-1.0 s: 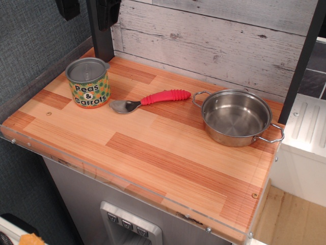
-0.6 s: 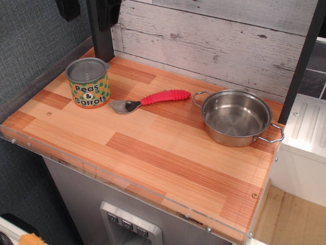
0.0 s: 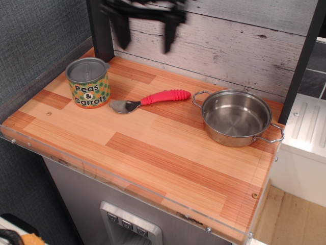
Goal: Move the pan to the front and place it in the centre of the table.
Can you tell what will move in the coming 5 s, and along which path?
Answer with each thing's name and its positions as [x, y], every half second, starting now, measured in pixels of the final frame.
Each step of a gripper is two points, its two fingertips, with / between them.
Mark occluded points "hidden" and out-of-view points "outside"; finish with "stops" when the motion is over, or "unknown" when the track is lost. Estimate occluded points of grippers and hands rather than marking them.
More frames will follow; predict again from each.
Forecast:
small steel pan: [236, 118] [236, 118] [236, 118] [236, 118] [237, 121] [233, 129] [205, 131] [160, 139] [132, 146] [128, 145] [127, 145]
black robot gripper: [124, 48]/[167, 53] [177, 89]/[219, 90] [189, 118]/[226, 119] [194, 137]/[229, 136] [195, 141]/[219, 138] [195, 139]/[204, 138] [166, 139]/[174, 138] [122, 151]/[131, 149] [95, 161]/[106, 158] [91, 163]/[103, 159] [85, 163]/[111, 156]

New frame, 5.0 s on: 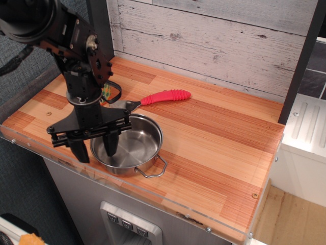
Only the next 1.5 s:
black robot gripper: [85, 163]/[111, 156] [71, 163]/[113, 155] [105, 132]/[148, 132] [139, 101]/[184, 109]

